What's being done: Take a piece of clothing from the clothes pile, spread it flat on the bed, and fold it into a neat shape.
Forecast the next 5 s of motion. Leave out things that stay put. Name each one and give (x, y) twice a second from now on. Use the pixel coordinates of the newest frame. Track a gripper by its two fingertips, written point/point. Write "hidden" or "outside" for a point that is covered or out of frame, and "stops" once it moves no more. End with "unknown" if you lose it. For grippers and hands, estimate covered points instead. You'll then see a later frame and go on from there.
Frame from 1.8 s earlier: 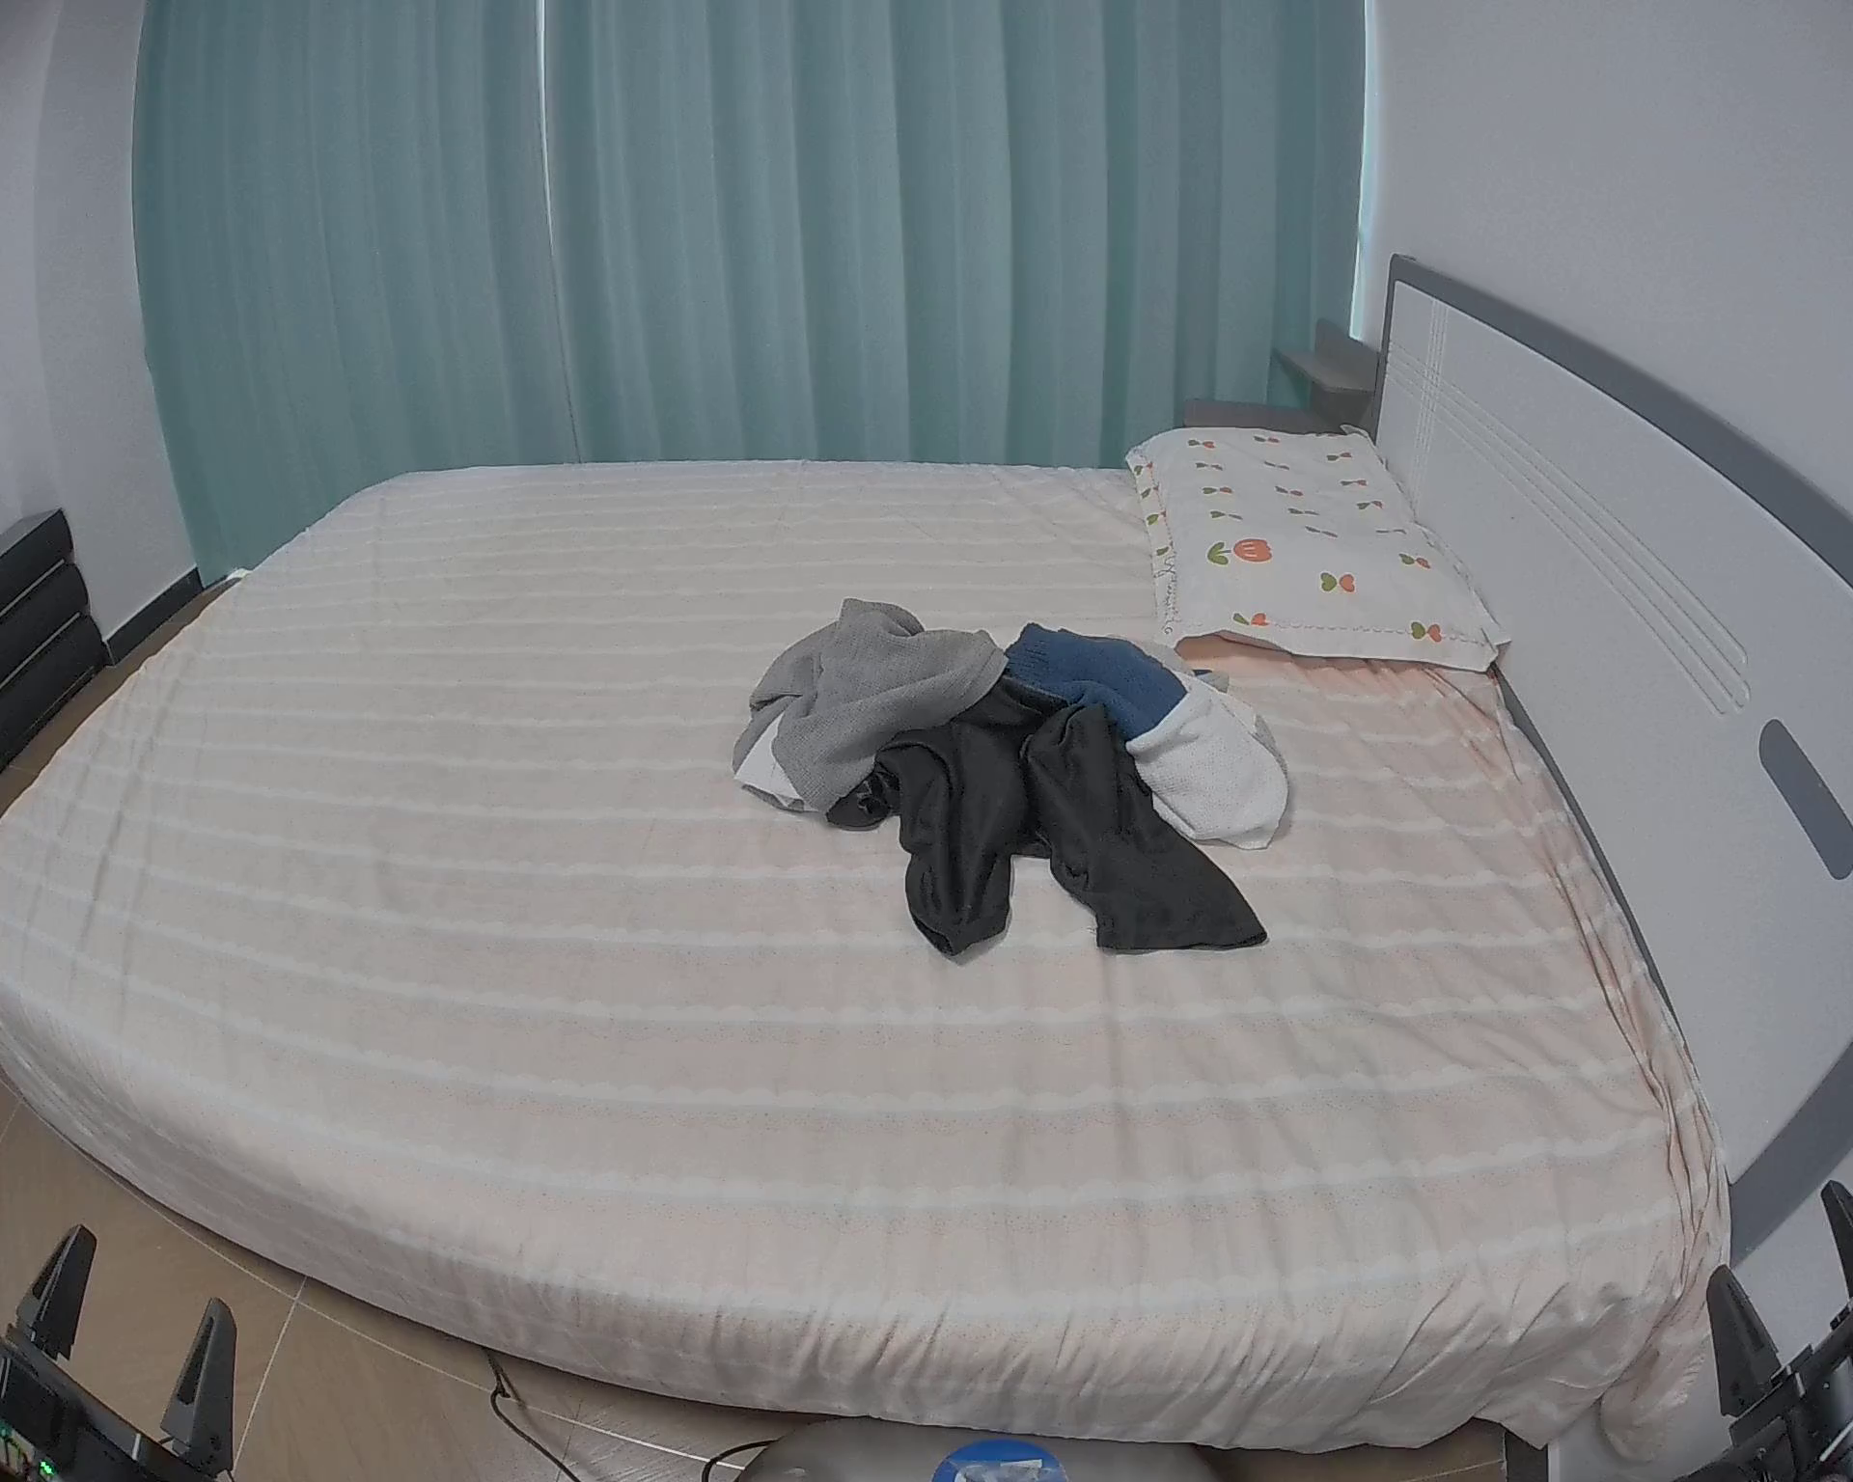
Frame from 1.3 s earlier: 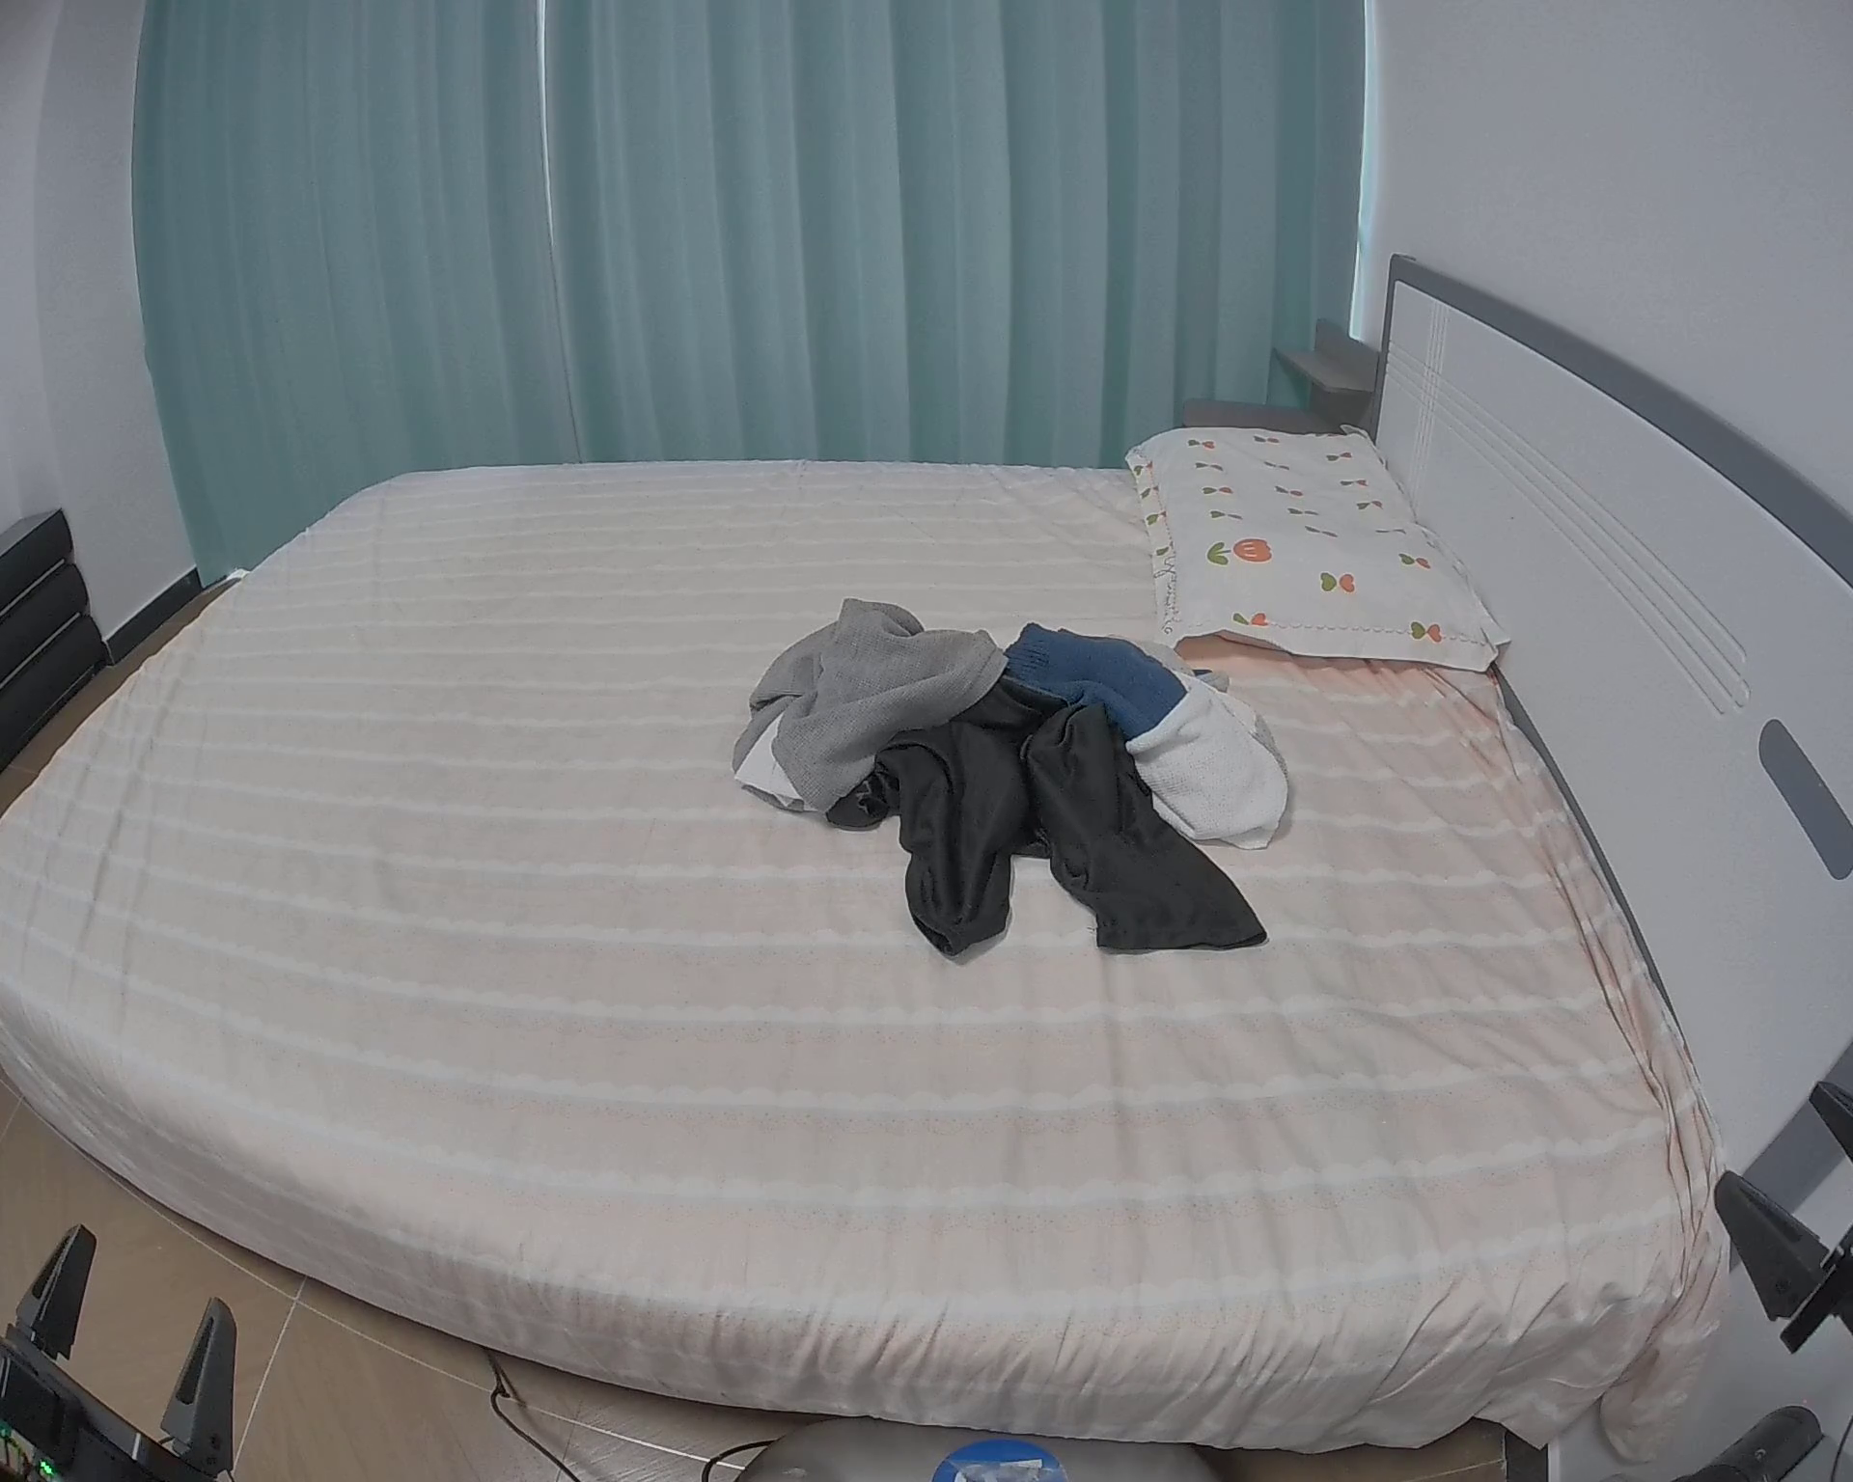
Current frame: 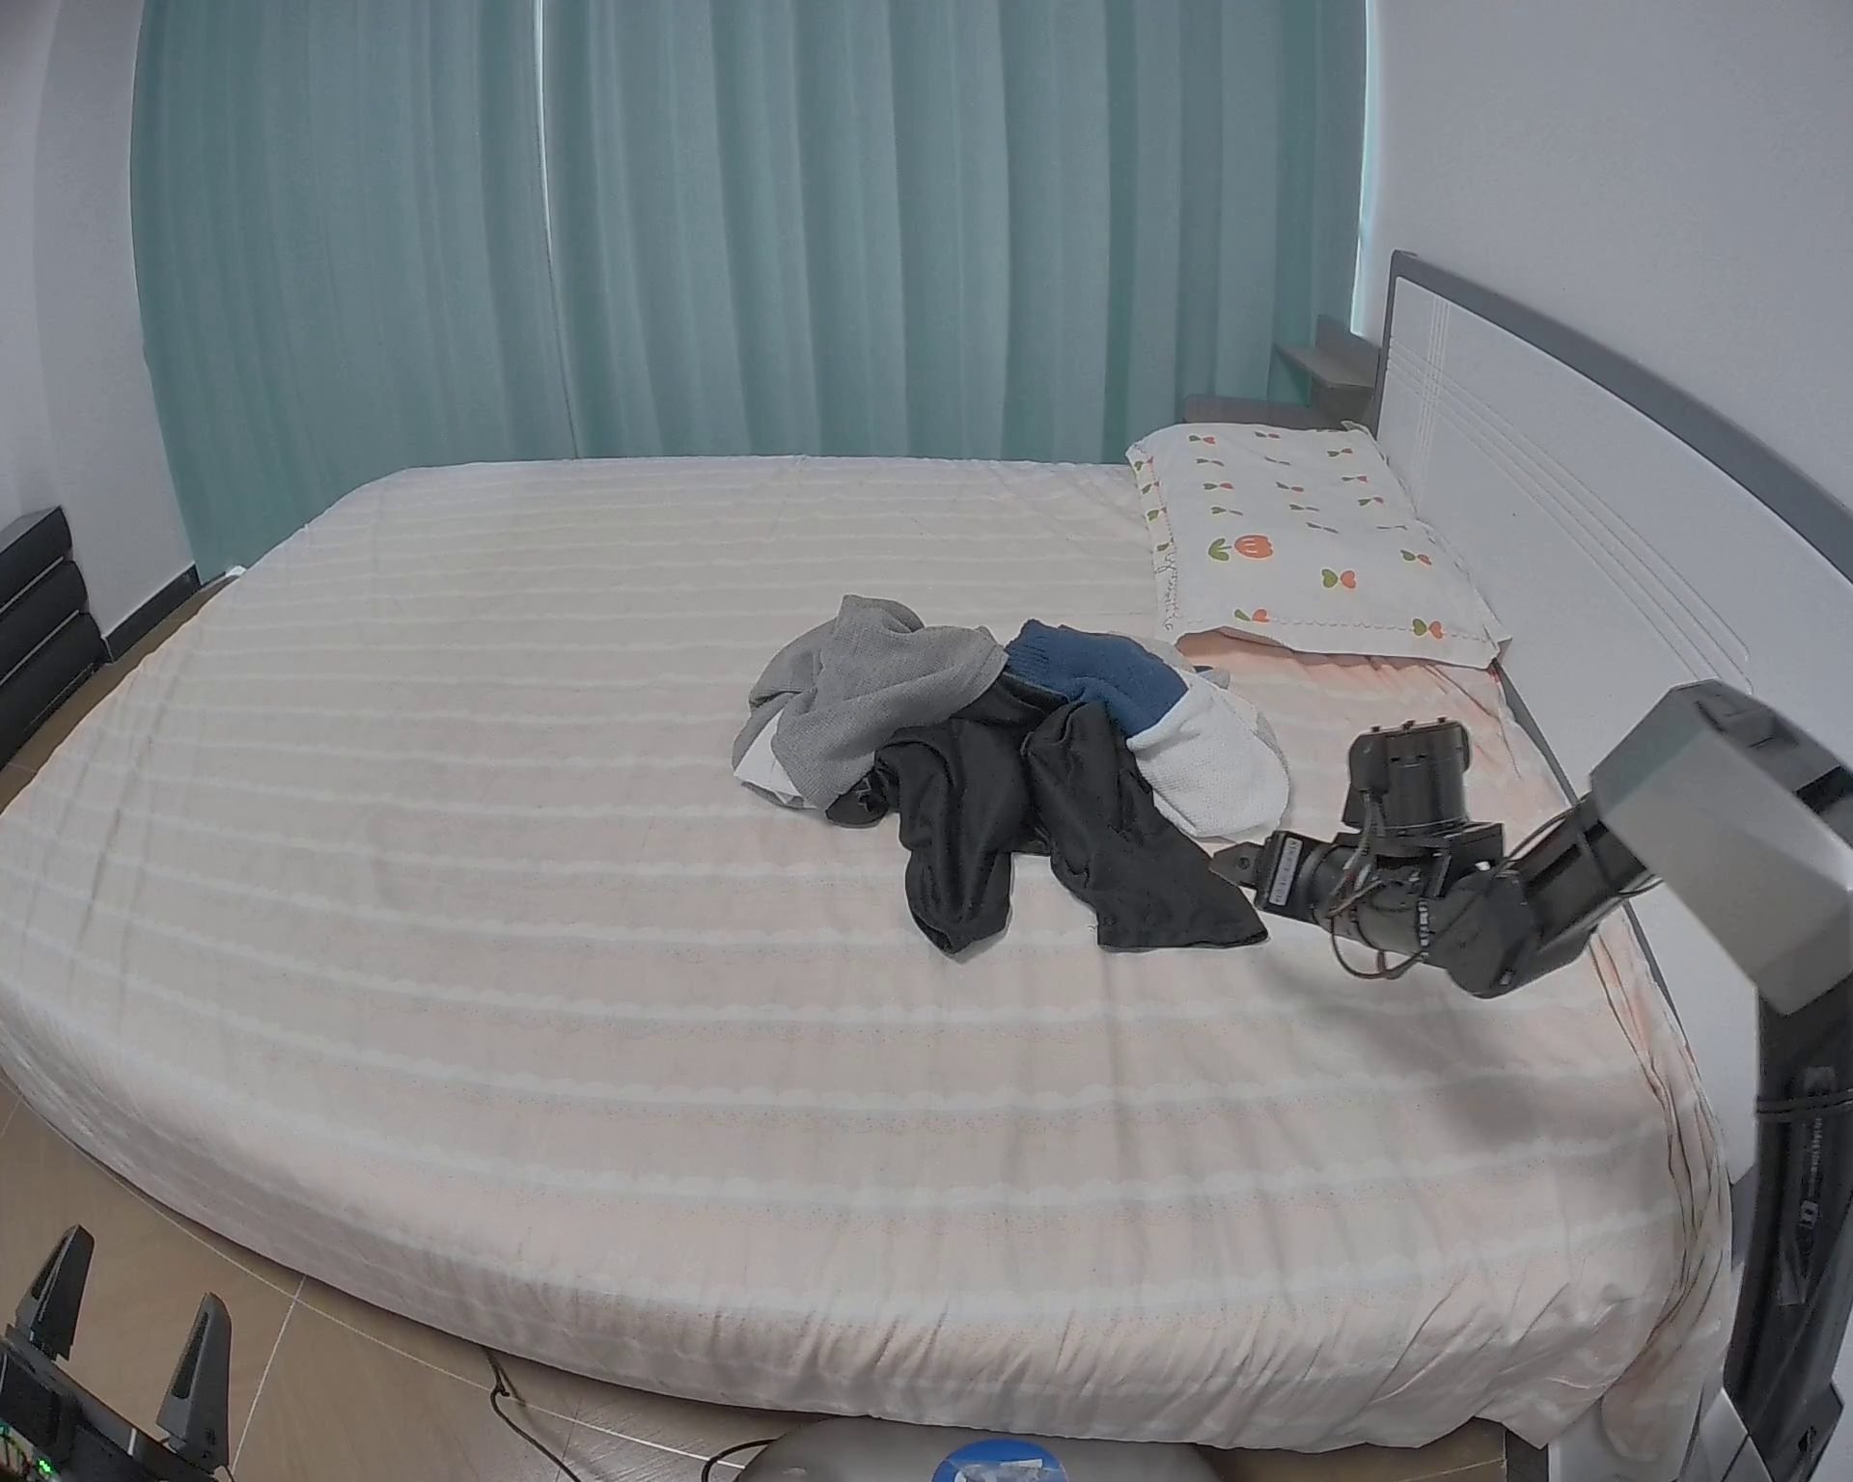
black T-shirt: (1042, 816) (1042, 816) (1042, 816) (1042, 816) (1042, 816) (1041, 816) (1040, 816) (1039, 816) (1041, 835) (1057, 879) (1097, 892)
robot's left gripper: (91, 1235)/(218, 1302) (89, 1234)/(217, 1302) (89, 1234)/(217, 1302) (89, 1234)/(217, 1302) (89, 1234)/(217, 1301) (89, 1234)/(217, 1301) (89, 1234)/(217, 1301) (89, 1234)/(217, 1302) (89, 1234)/(217, 1302) (53, 1201)/(170, 1264) (87, 1011)/(204, 1072)
robot's right gripper: (1224, 849)/(1331, 880) (1162, 877)/(1261, 917) (1171, 898)/(1226, 921) (1196, 919)/(1202, 921) (1197, 874)/(1243, 895) (1173, 869)/(1269, 911) (1146, 891)/(1232, 925) (1178, 883)/(1184, 885) (1171, 913)/(1178, 917) (1245, 930)/(1251, 935) (1312, 733)/(1316, 740)

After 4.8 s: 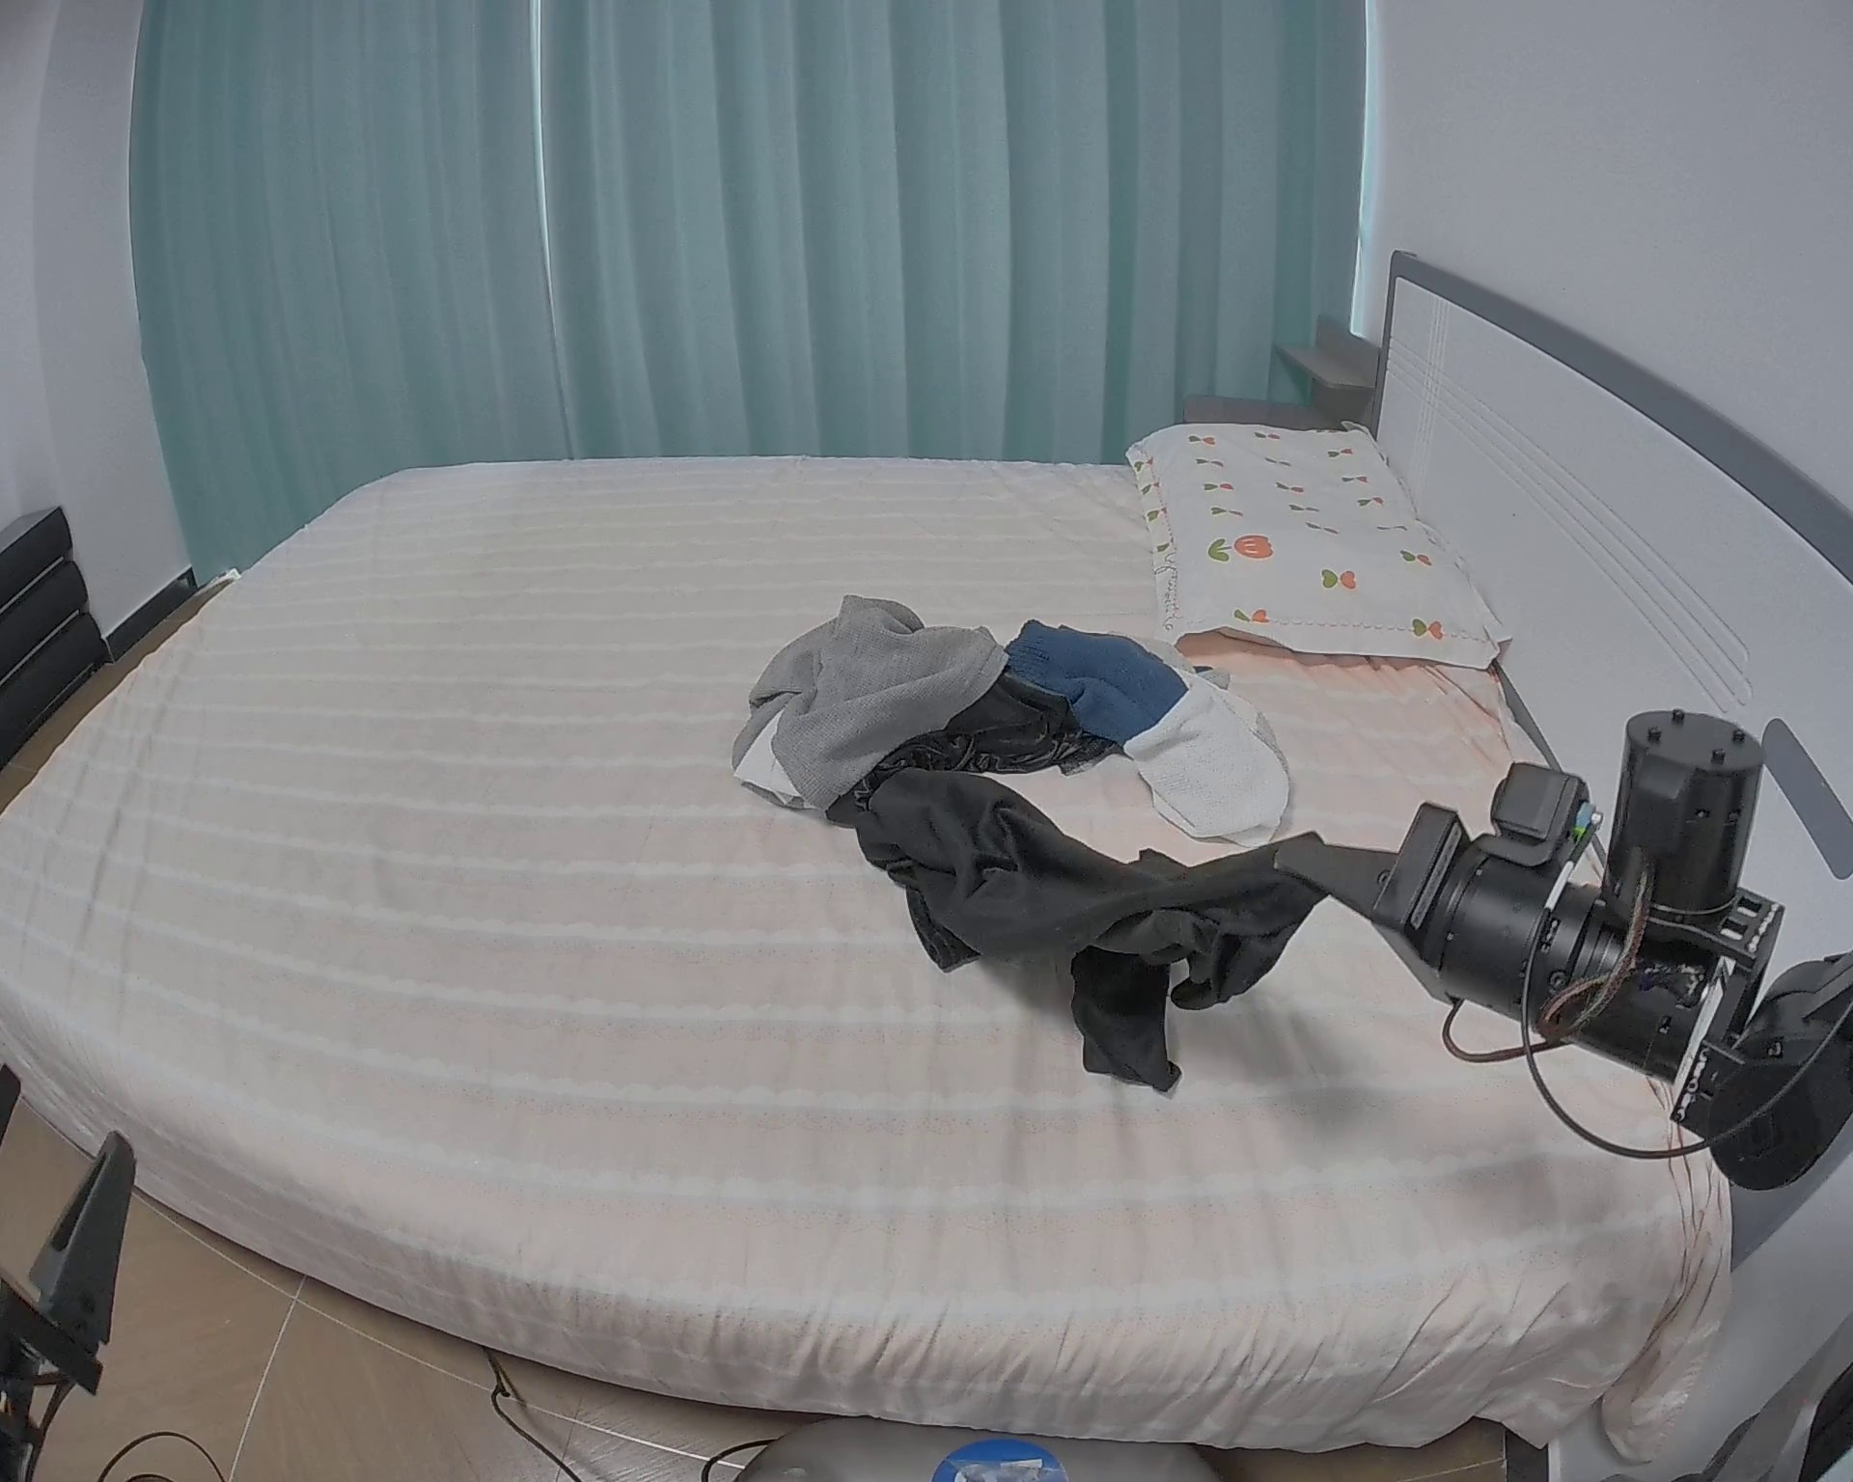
black T-shirt: (1080, 903) (1122, 874) (1164, 845) (1163, 831) (1152, 821) (1141, 811) (1144, 793) (1147, 796) (1150, 804) (1148, 821) (1144, 819)
robot's left gripper: (14, 1076)/(120, 1144) (248, 961)/(383, 1008) (599, 1036)/(762, 1073) (766, 1010)/(931, 1032) (873, 1055)/(1036, 1069) (920, 1126)/(1083, 1133) (938, 1129)/(1100, 1134) (946, 1101)/(1085, 1097) (986, 1080)/(994, 1080) (901, 914)/(909, 912) (970, 987)/(978, 984)
robot's right gripper: (1293, 836)/(1298, 842) (1323, 608)/(1327, 616) (1319, 475)/(1323, 485) (1297, 410)/(1300, 422) (1246, 386)/(1251, 397) (1245, 346)/(1249, 358) (1246, 314)/(1250, 326) (1257, 303)/(1261, 315) (1260, 331)/(1264, 342) (1264, 369)/(1269, 380) (1255, 349)/(1260, 360)

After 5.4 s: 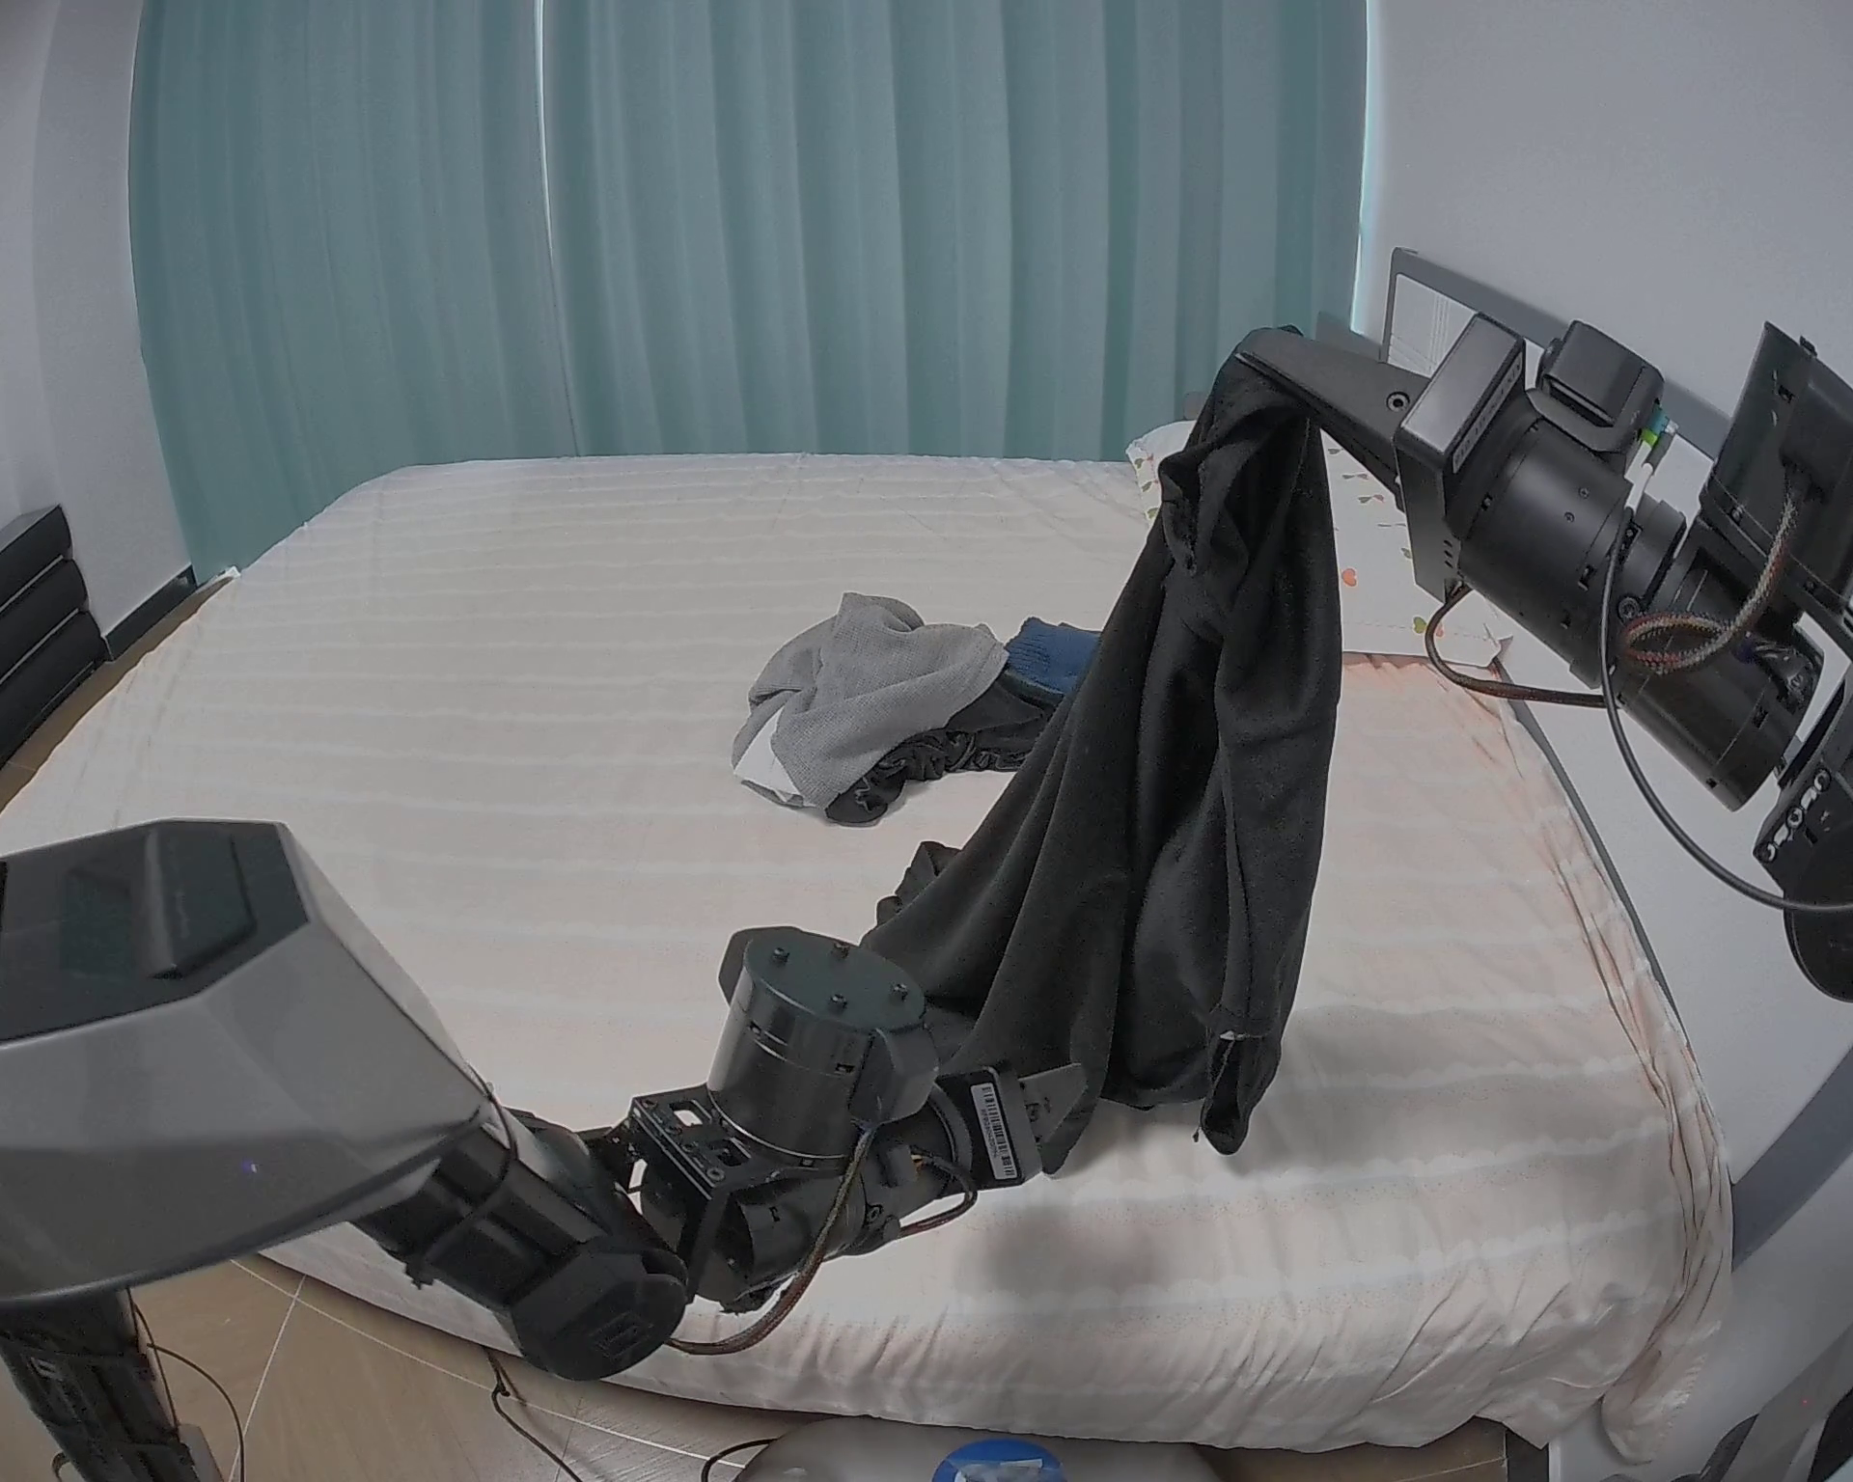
black T-shirt: (1158, 796) (1152, 764) (1151, 784) (1150, 804) (1151, 829) (1140, 888) (1083, 1018) (1053, 1041) (1052, 1018) (1050, 1003) (1060, 998)
robot's left gripper: (952, 1102)/(1071, 1079) (978, 1131)/(1122, 1108) (998, 1113)/(1135, 1089) (1010, 1145)/(1020, 1143) (922, 965)/(932, 962) (811, 727)/(820, 720) (796, 947)/(804, 941) (790, 1011)/(797, 1005) (785, 1020)/(793, 1014) (764, 999)/(771, 992) (763, 985)/(769, 979)
robot's right gripper: (1270, 321)/(1274, 332) (1261, 273)/(1265, 284) (1241, 213)/(1245, 226) (1258, 225)/(1261, 238) (1259, 344)/(1264, 354) (1274, 391)/(1279, 399) (1266, 774)/(1272, 779) (1261, 850)/(1266, 855) (1273, 849)/(1278, 854) stops

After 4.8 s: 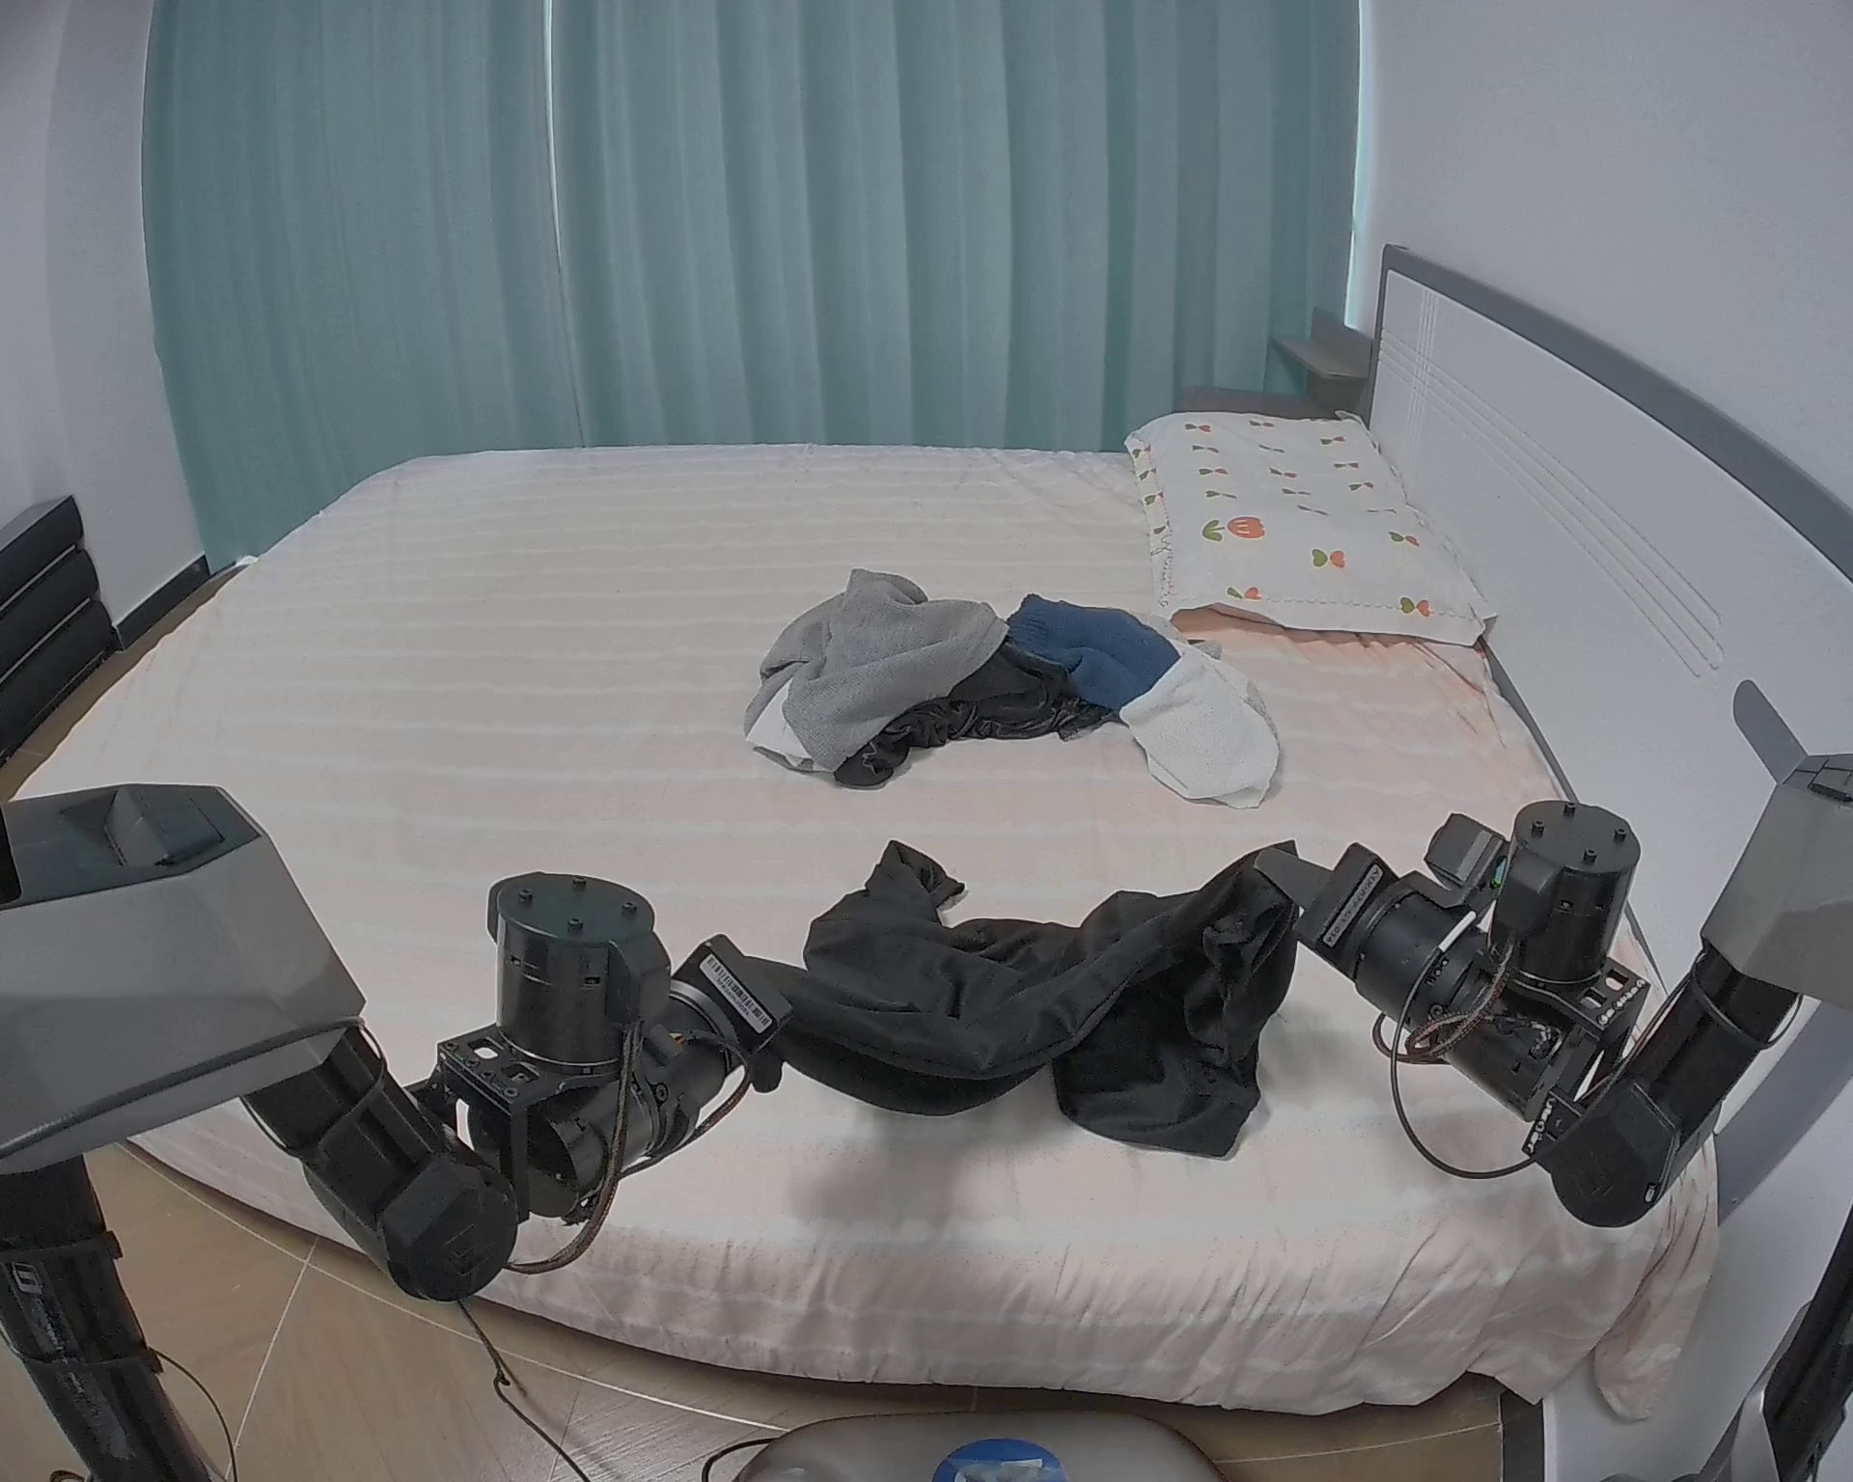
black T-shirt: (1048, 1002) (1077, 993) (1141, 984) (1147, 980) (1161, 975) (1181, 970) (1188, 984) (1202, 1002) (1224, 968) (1181, 771) (1109, 763)
robot's left gripper: (762, 989)/(769, 982) (759, 972)/(766, 965) (735, 928)/(742, 921) (702, 886)/(708, 879) (698, 884)/(705, 877) (699, 886)/(705, 878) (702, 892)/(709, 884) (742, 923)/(749, 915) (760, 918)/(768, 911) (691, 691)/(700, 682) (655, 523)/(664, 513)
robot's right gripper: (1272, 844)/(1277, 849) (1279, 833)/(1284, 837) (1307, 738)/(1312, 743) (1308, 726)/(1313, 732) (1320, 713)/(1324, 718) (1326, 703)/(1330, 709) (1326, 700)/(1330, 706) (1304, 711)/(1309, 716) (1426, 670)/(1431, 675) (1609, 291)/(1613, 302) (1518, 235)/(1524, 244)

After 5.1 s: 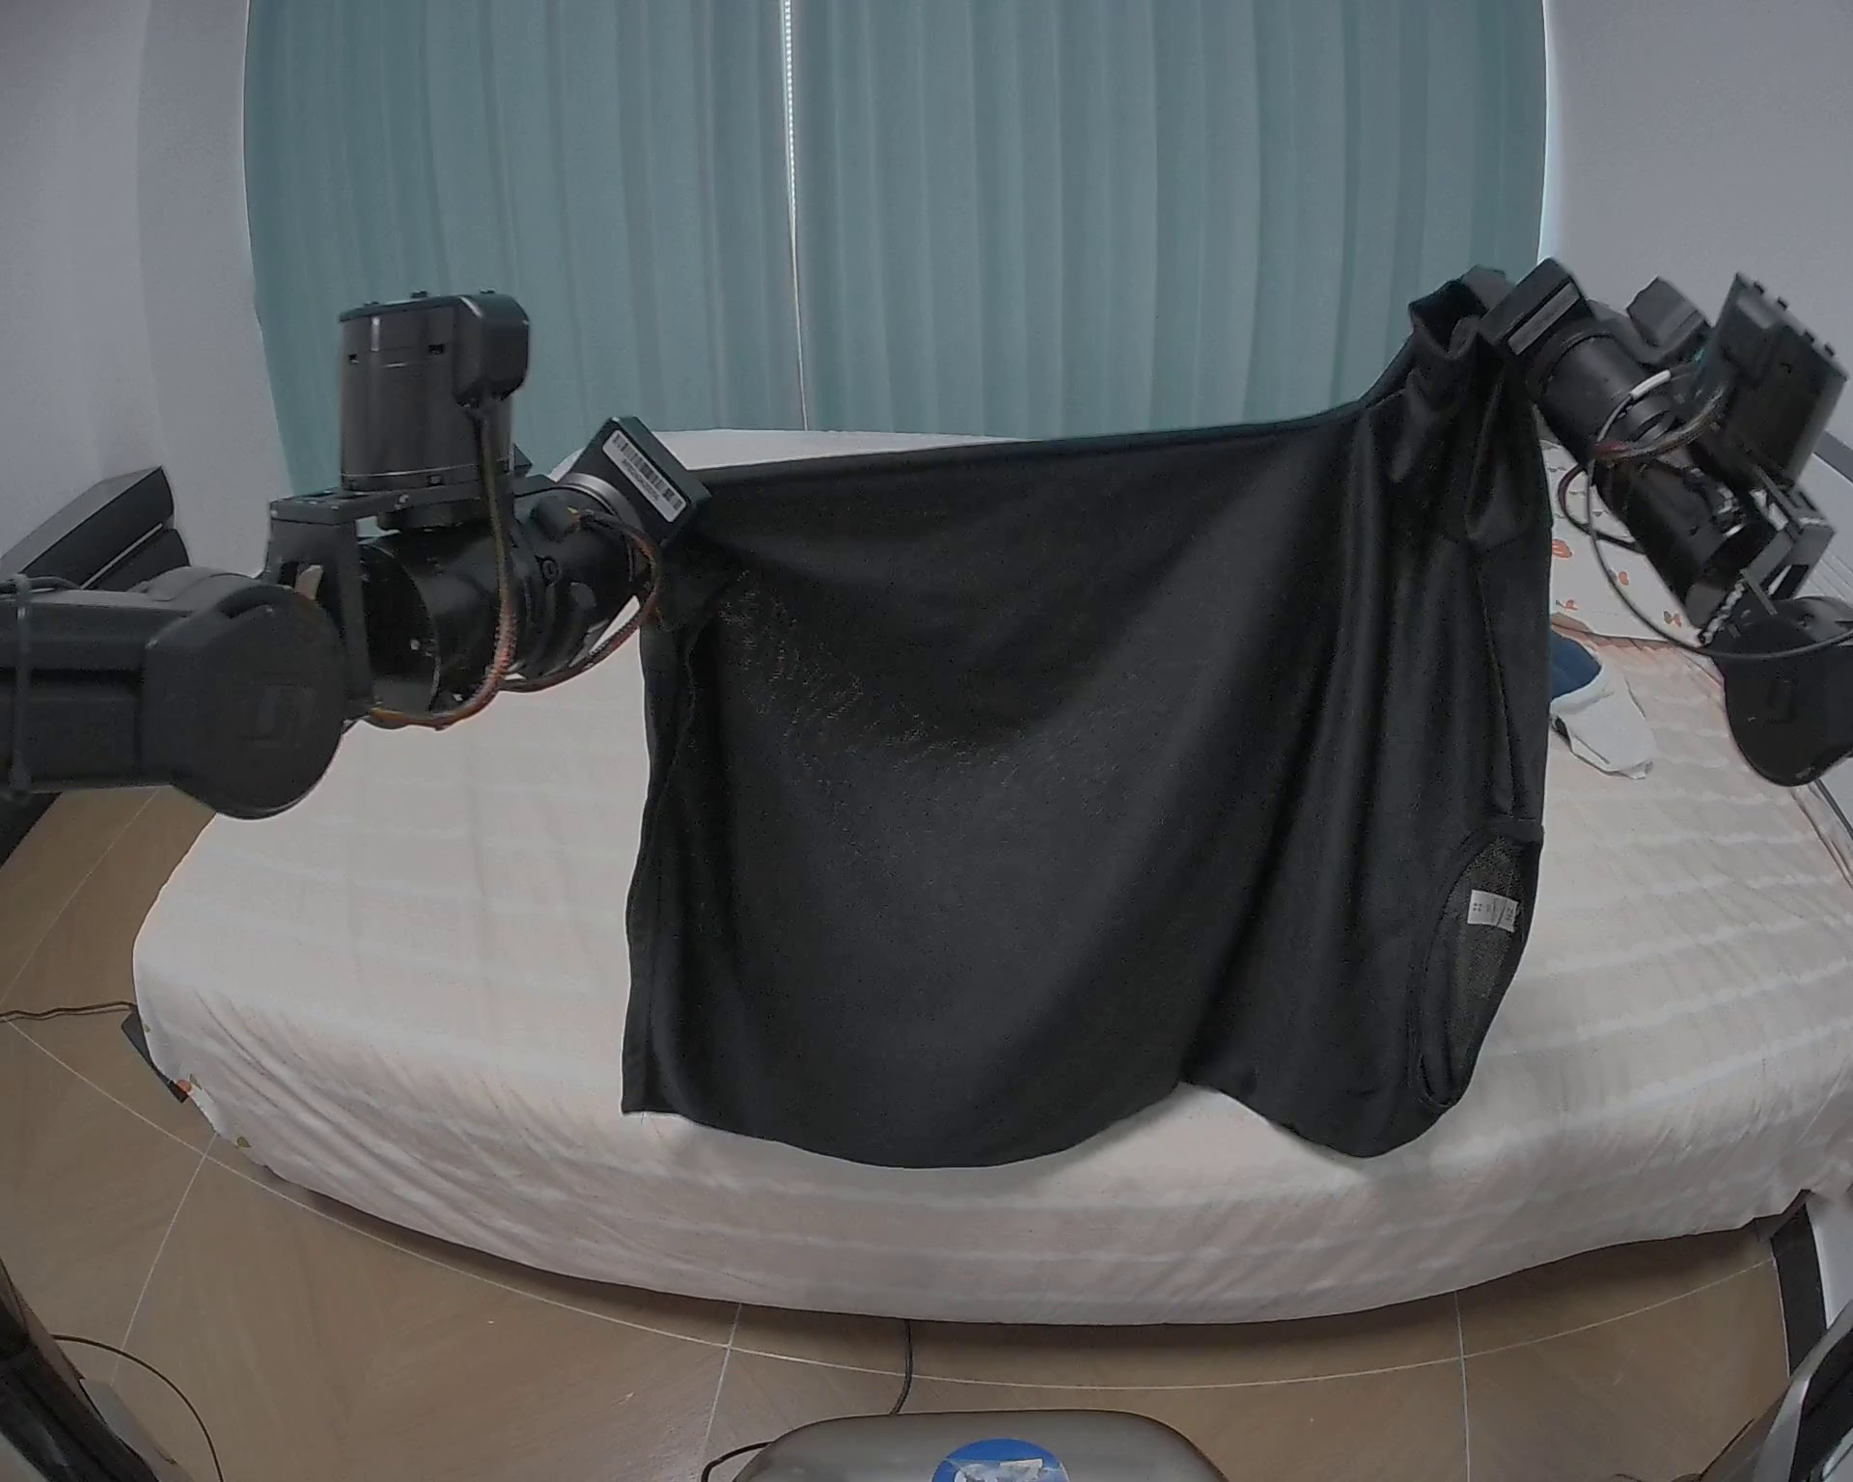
black T-shirt: (1094, 773) (1077, 903) (1070, 1028) (1061, 1086) (1057, 1096) (1057, 1095) (1057, 1066) (1057, 1016) stops
robot's left gripper: (674, 533)/(683, 524) (731, 662)/(738, 655) (769, 799)/(775, 793) (724, 931)/(812, 847) (674, 1027)/(768, 946) (626, 1092)/(721, 1000) (645, 1156)/(730, 1057) (641, 1160)/(730, 1069) (653, 1123)/(750, 1045) (676, 1134)/(681, 1130) (589, 1219)/(596, 1216)
robot's right gripper: (1484, 272)/(1490, 280) (1363, 430)/(1369, 435) (1289, 616)/(1295, 621) (1223, 767)/(1312, 817) (1291, 839)/(1372, 897) (1355, 989)/(1428, 1055) (1382, 1114)/(1450, 1166) (1413, 1123)/(1478, 1177) (1412, 1112)/(1476, 1168) (1415, 1108)/(1478, 1164) (1407, 1095)/(1472, 1149)

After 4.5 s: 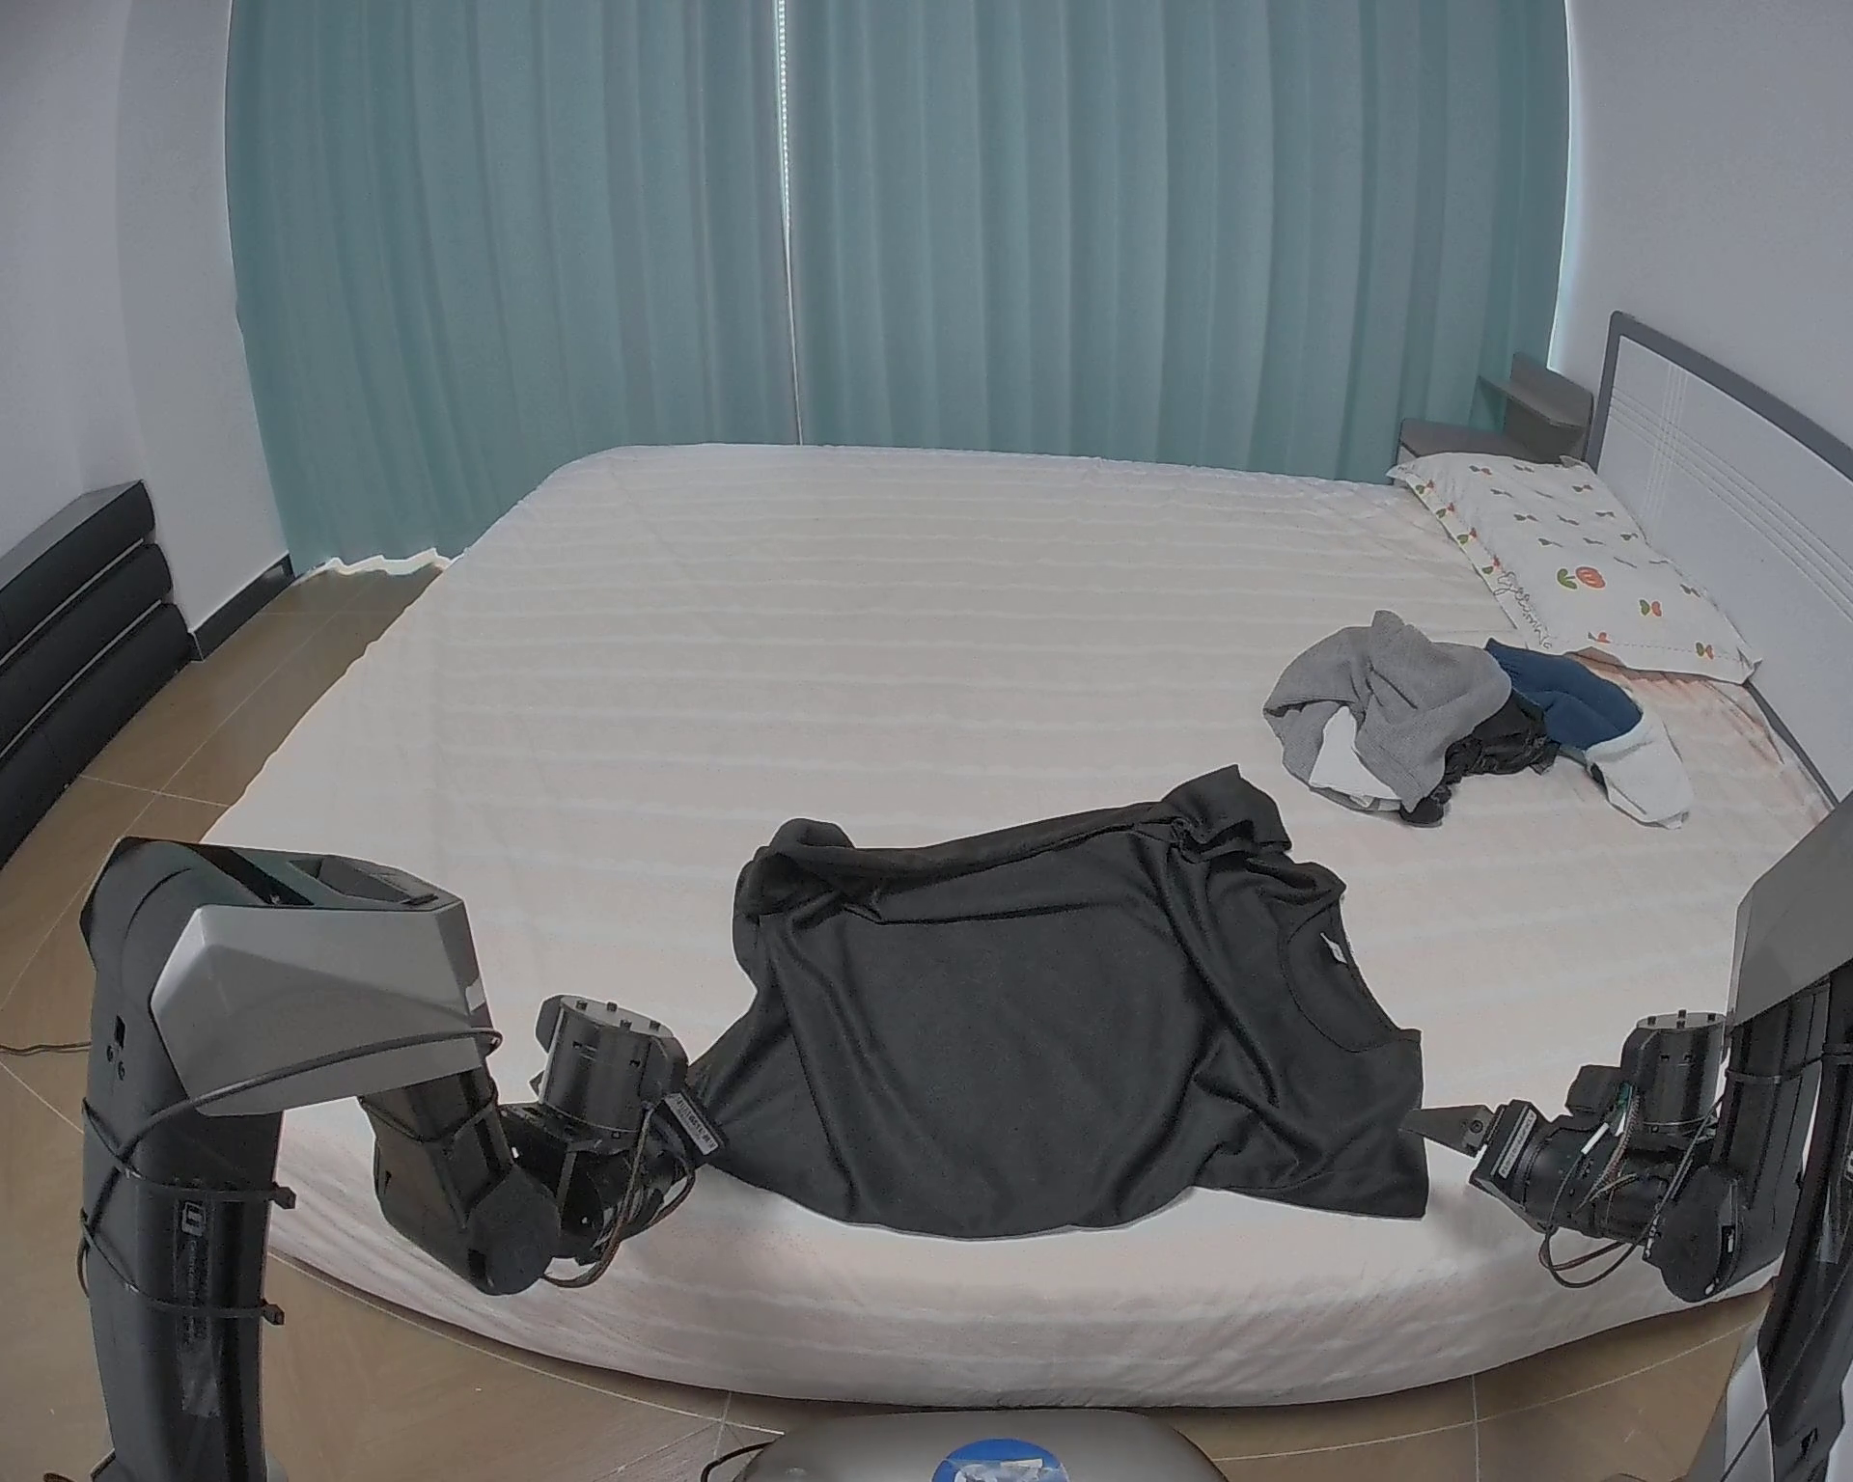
black T-shirt: (1057, 1016) (1052, 1014) (1047, 1012) (1042, 1010) (1031, 978) (1031, 978) (1031, 978) (1031, 978) (1035, 998) (1041, 1030) (1048, 1062)
robot's left gripper: (676, 1134)/(681, 1130) (589, 1219)/(596, 1216) (564, 1168)/(570, 1164) (572, 1128)/(577, 1123) (574, 1090)/(578, 1085) (583, 1103)/(587, 1098) (583, 1108)/(587, 1103) (584, 1111)/(588, 1106) (590, 1117)/(594, 1112) (580, 1155)/(585, 1151) (566, 1206)/(573, 1203)
robot's right gripper: (1415, 1108)/(1478, 1164) (1407, 1095)/(1472, 1149) (1367, 1044)/(1437, 1099) (1389, 968)/(1393, 971) (1355, 862)/(1359, 865) (1320, 873)/(1387, 927) (1338, 979)/(1406, 1034) (1289, 1035)/(1364, 1084) (1343, 1097)/(1348, 1099) (1413, 1152)/(1418, 1154) (1433, 1295)/(1438, 1295)

